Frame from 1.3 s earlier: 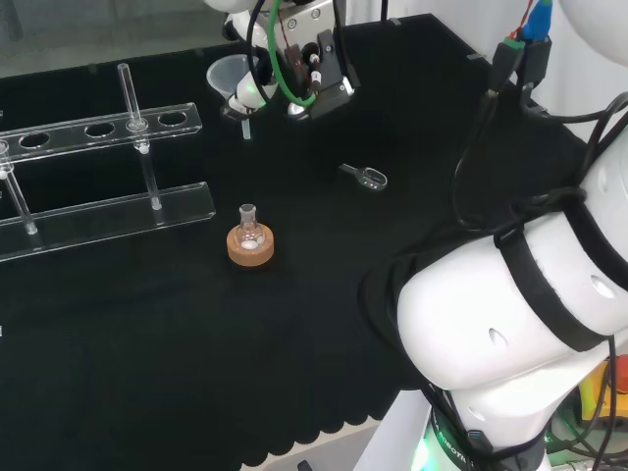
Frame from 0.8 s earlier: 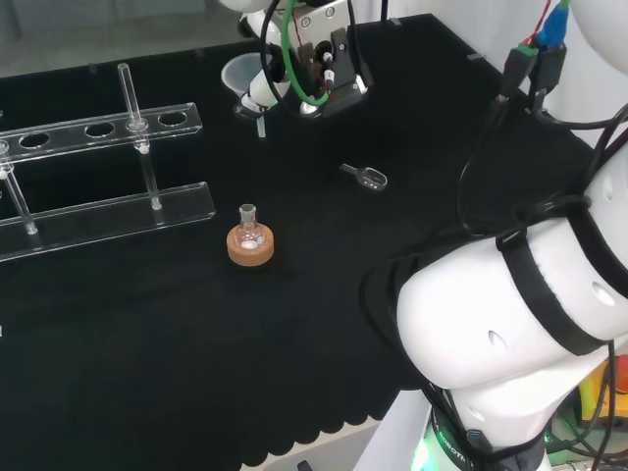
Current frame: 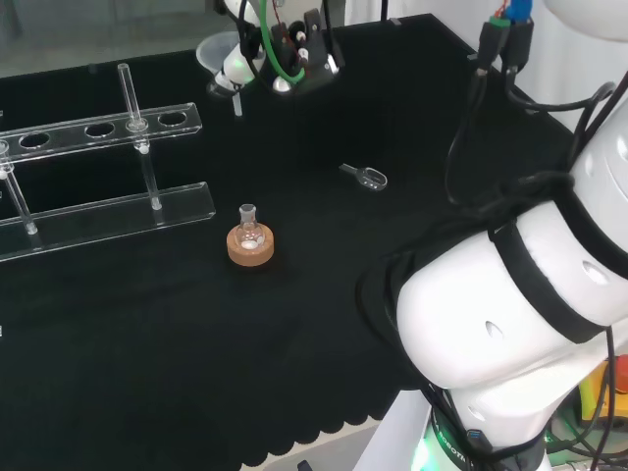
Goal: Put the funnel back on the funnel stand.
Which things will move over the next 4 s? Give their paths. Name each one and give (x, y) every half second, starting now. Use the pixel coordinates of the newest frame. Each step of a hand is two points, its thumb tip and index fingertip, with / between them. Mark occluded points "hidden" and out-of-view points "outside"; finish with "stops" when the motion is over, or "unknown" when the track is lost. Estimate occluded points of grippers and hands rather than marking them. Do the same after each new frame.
translucent plastic funnel: (226, 67) (203, 32) (180, 42) (165, 60) (165, 80) (169, 95) (171, 112) stops
robot hand: (214, 90)/(243, 78) (192, 54)/(221, 42) (168, 62)/(197, 51) (152, 79)/(181, 69) (152, 100)/(180, 88) (155, 103)/(184, 91) (156, 104)/(190, 90) (156, 91)/(201, 77) (161, 83)/(209, 71)

